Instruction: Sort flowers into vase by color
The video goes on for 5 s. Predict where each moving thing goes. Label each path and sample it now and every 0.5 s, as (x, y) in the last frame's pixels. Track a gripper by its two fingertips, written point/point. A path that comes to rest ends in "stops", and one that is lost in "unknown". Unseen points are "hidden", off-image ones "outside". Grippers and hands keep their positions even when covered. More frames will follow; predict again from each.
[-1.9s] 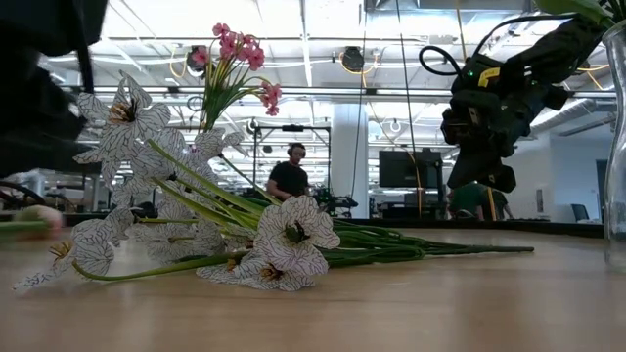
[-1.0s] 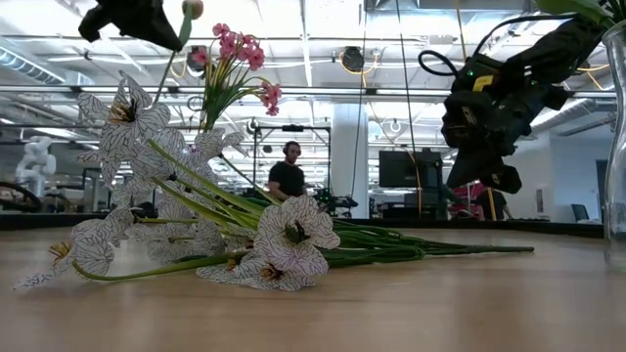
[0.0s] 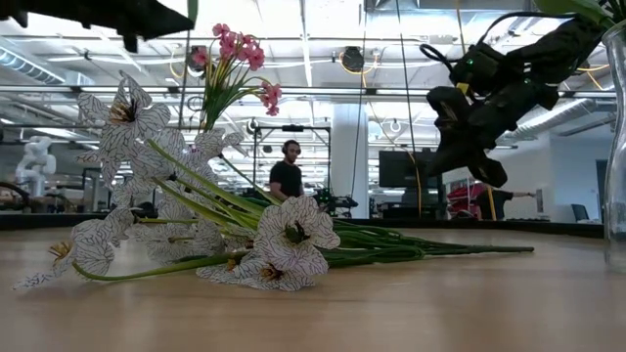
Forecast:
pink tulip: (188, 44) (182, 41) (197, 59) (198, 82) (197, 103) (195, 121) stops
robot's left gripper: (194, 25)/(194, 25) (185, 26)/(185, 26) (199, 39)/(199, 39) (202, 60)/(202, 60) (200, 90)/(200, 90) (198, 107)/(199, 107) (196, 108)/(201, 104) (191, 103)/(196, 98) (172, 79)/(177, 73) (144, 110)/(150, 102) (141, 122)/(148, 114)
robot's right gripper: (425, 175)/(425, 175) (425, 175)/(425, 175) (425, 175)/(425, 175) (425, 175)/(425, 175) (425, 175)/(425, 175) (425, 176)/(425, 176) (425, 176)/(425, 176) (425, 176)/(425, 176) (427, 181)/(427, 181) (407, 158)/(407, 158) (341, 144)/(341, 144)

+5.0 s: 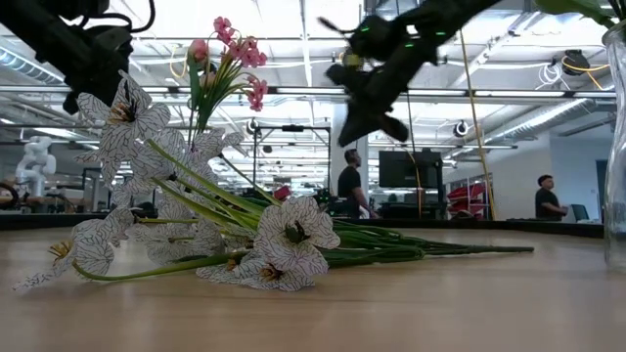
robot's right gripper: (341, 144)/(341, 144) (296, 176)/(301, 179) (281, 214)/(301, 221) (299, 233)/(320, 234) (329, 233)/(330, 233) (380, 59)/(380, 59) outside outside outside outside outside

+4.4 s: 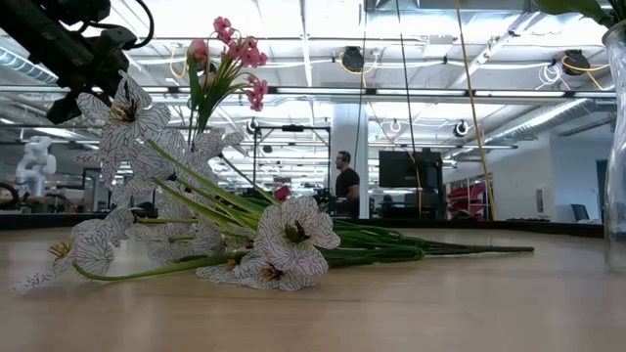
dark red tulip: hidden hidden hidden (551, 148) (517, 202) (497, 235) stops
robot's left gripper: (135, 129)/(144, 118) (135, 129)/(144, 118) (135, 128)/(144, 118) (145, 120)/(153, 108) stops
robot's right gripper: outside outside outside outside outside outside (368, 25)/(368, 25) (428, 113)/(428, 113) (463, 154)/(463, 154) (473, 193)/(469, 193) (482, 210)/(463, 209)

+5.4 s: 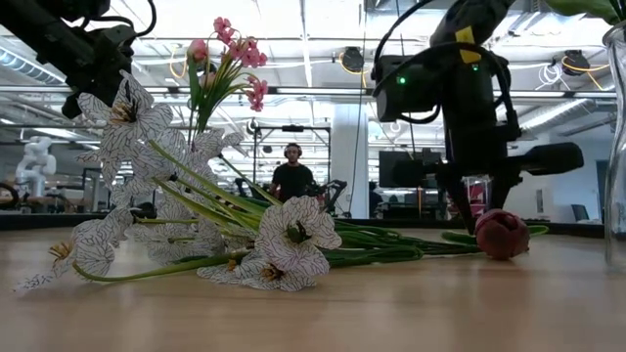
dark red tulip: (499, 235) (440, 175) (410, 111) (462, 44) (513, 20) hidden hidden hidden hidden hidden hidden
white lily bunch: (225, 215) (215, 211) (207, 208) stops
robot's left gripper: (143, 122)/(151, 113) (143, 122)/(150, 113) (145, 121)/(152, 110) (154, 112)/(161, 101) (155, 105)/(161, 91) (181, 69)/(183, 50) (194, 76)/(197, 55) (201, 66)/(204, 44) (203, 68)/(206, 47) stops
robot's right gripper: (499, 251)/(485, 252) (473, 243)/(473, 243) (424, 131)/(424, 131) (458, 51)/(458, 51) (496, 5)/(496, 5) outside outside outside outside outside outside

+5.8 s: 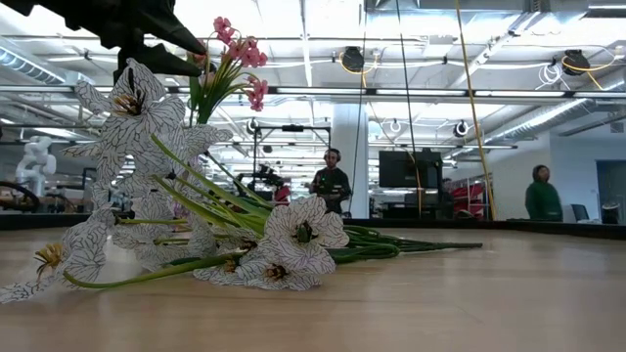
robot's left gripper: (201, 71)/(205, 50) (201, 71)/(205, 50) (201, 71)/(205, 50) (202, 71)/(205, 50) (202, 71)/(205, 50) (217, 98)/(222, 79) (309, 92)/(319, 69) (346, 166)/(360, 154) (364, 215)/(378, 207) (334, 258)/(342, 260) (231, 229)/(229, 229)

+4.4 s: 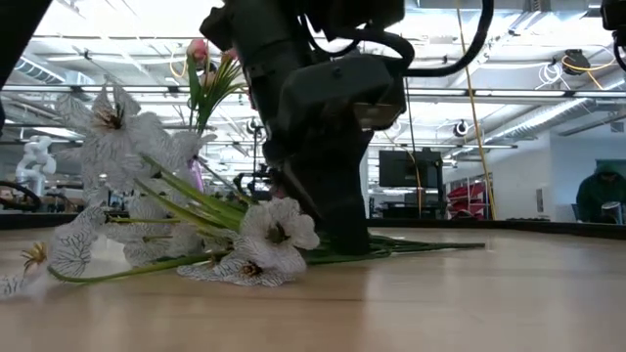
white lily bunch: (196, 213) (213, 216) (231, 218) (248, 217) (254, 222) stops
robot's left gripper: (345, 258)/(355, 258) (237, 230)/(236, 231) (239, 222)/(237, 223) (257, 217)/(248, 219) (271, 210)/(247, 213) (261, 125)/(251, 126) (275, 112)/(293, 104) (317, 92)/(338, 78) stops
robot's right gripper: outside outside outside outside outside (604, 86)/(604, 86) (577, 76)/(577, 76) outside outside (540, 36)/(540, 36) (511, 62)/(511, 62)

